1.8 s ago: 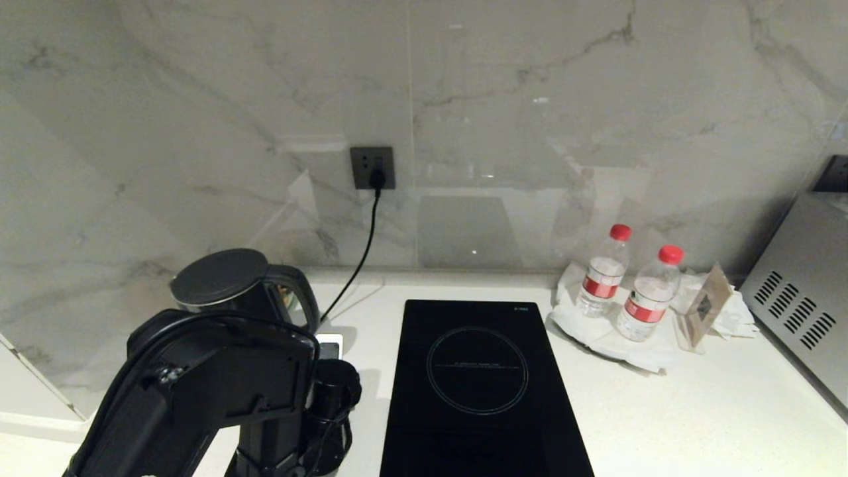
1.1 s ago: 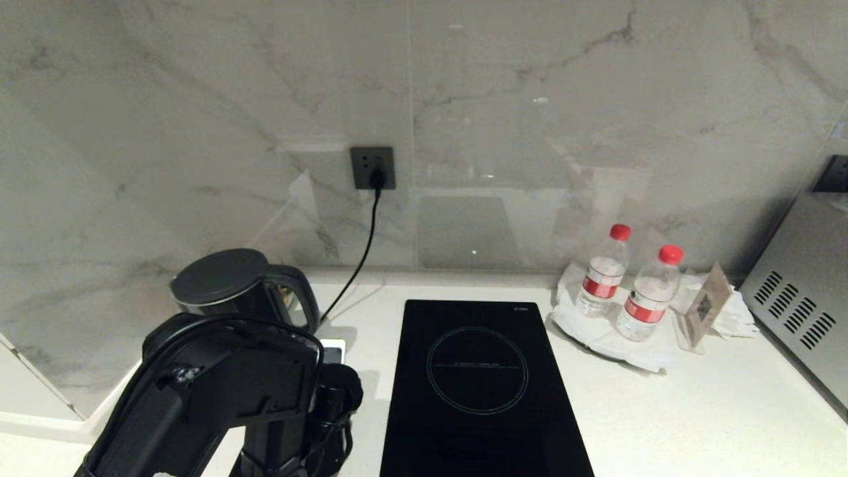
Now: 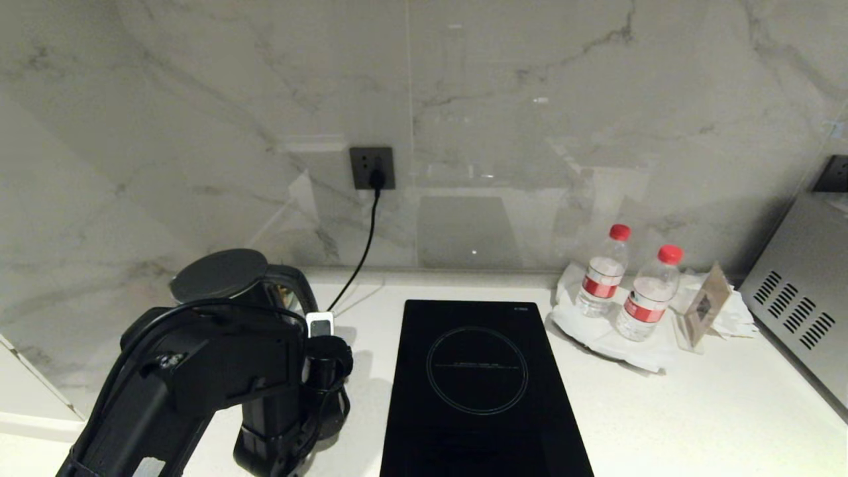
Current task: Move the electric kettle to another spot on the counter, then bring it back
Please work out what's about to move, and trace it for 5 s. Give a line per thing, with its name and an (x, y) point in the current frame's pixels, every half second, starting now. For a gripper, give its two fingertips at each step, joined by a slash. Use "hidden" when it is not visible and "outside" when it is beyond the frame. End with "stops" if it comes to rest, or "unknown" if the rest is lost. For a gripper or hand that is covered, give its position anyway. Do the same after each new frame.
robot's left gripper: (313, 338)/(315, 338) (310, 347)/(312, 347) (319, 348)/(321, 347) (329, 359)/(331, 359) (321, 381)/(323, 381) (326, 370)/(328, 370) (314, 341)/(349, 338) (289, 327)/(340, 320) (289, 314)/(346, 306) (290, 295)/(348, 285) (288, 285)/(346, 275)

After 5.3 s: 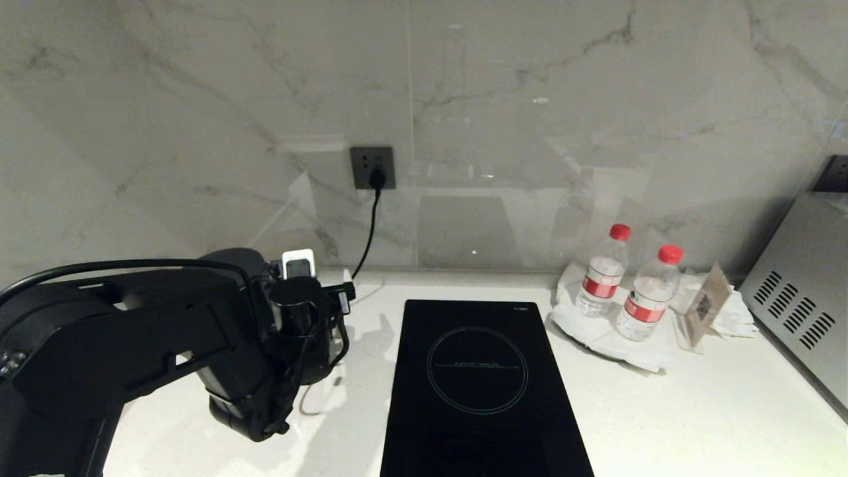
black electric kettle: (248, 322) (248, 322) (248, 322) (246, 316) (241, 313) (206, 333) (156, 371) (137, 385) (139, 390) (135, 390) (132, 389)
robot's left gripper: (283, 281)/(341, 270) (290, 278)/(330, 270) (303, 278)/(317, 275) (300, 268)/(315, 266) (295, 253)/(310, 250) (268, 271)/(285, 269) (225, 307)/(244, 303) (199, 322)/(220, 318) (197, 324)/(219, 319) (190, 321)/(212, 317) (188, 320)/(211, 315)

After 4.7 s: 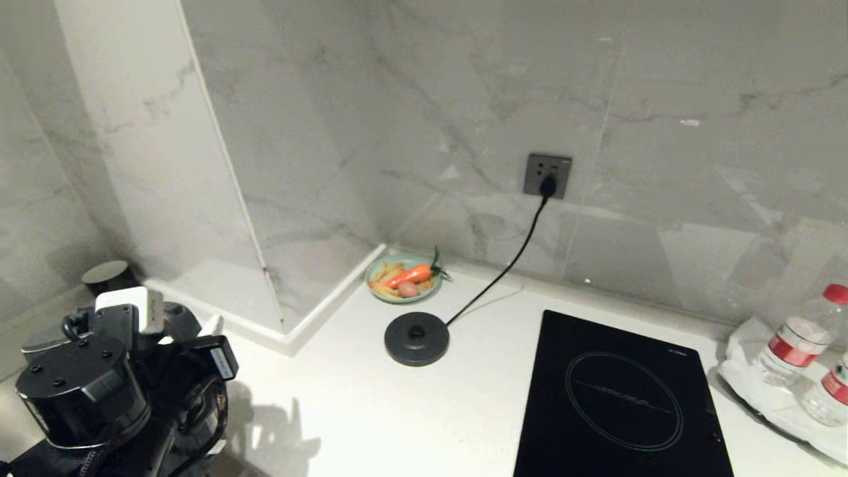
black electric kettle: (134, 390) (131, 388) (131, 388) (130, 387) (131, 386) (131, 384) (135, 381) (139, 376) (149, 365) (154, 353) (158, 339)
robot's left gripper: (190, 321)/(212, 316) (187, 320)/(211, 315) (187, 320)/(210, 315) (187, 319)/(210, 314) (186, 318)/(209, 313) (187, 317)/(210, 312) (193, 313)/(216, 308) (193, 311)/(216, 307) (202, 300)/(223, 295) (198, 284)/(218, 280) (196, 274)/(214, 270)

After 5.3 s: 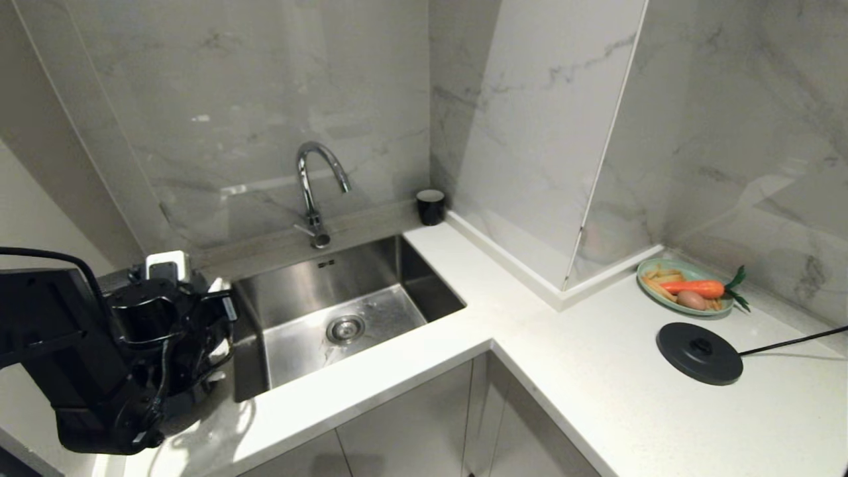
robot's left gripper: (194, 288)/(212, 285) (198, 314)/(214, 311) (207, 324)/(222, 321) (198, 327)/(237, 320) (188, 344)/(245, 332) (188, 347)/(250, 333) (193, 338)/(252, 322) (192, 343)/(252, 326) (187, 340)/(250, 320) (174, 346)/(236, 324) (172, 355)/(236, 334)

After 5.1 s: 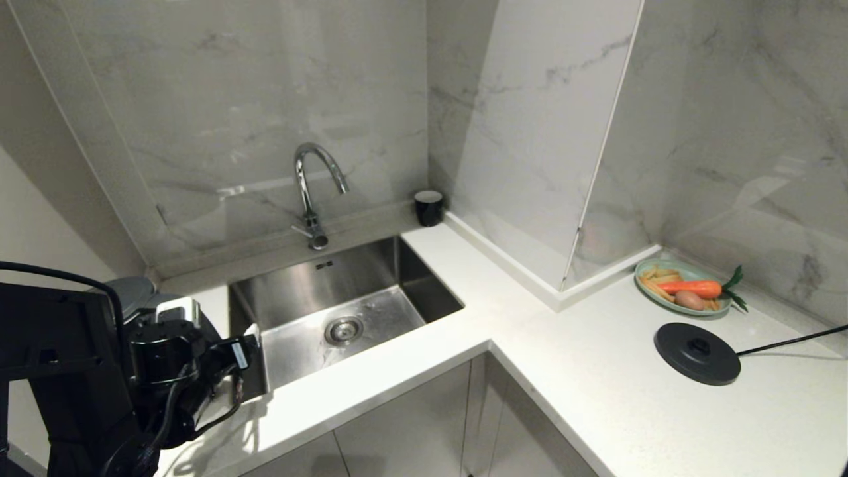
robot's left gripper: (172, 355)/(236, 334) (155, 351)/(221, 328) (154, 366)/(225, 342) (160, 375)/(232, 352) (132, 382)/(207, 354) (133, 399)/(211, 374) (125, 381)/(207, 358) (69, 348)/(168, 336) outside/(66, 362) outside outside

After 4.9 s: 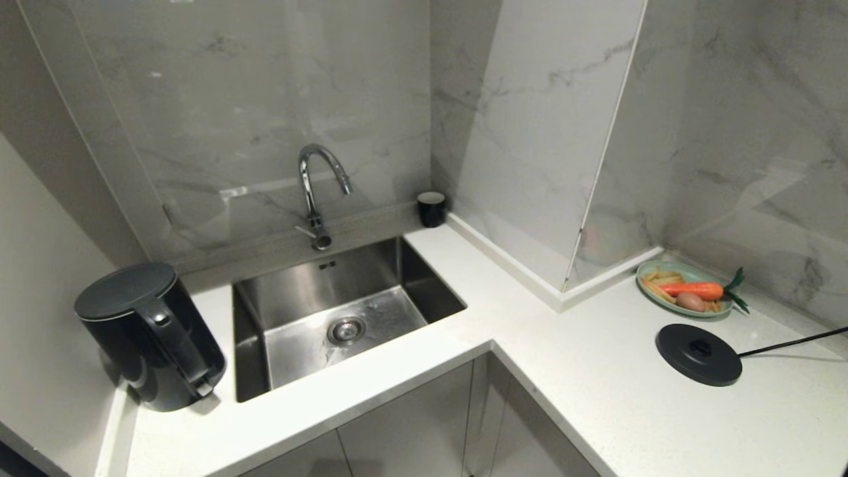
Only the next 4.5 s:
black electric kettle: (152, 338) (152, 338) (152, 338) (152, 338) (152, 338) (152, 338) (152, 338) (159, 338) (182, 340) (183, 339)

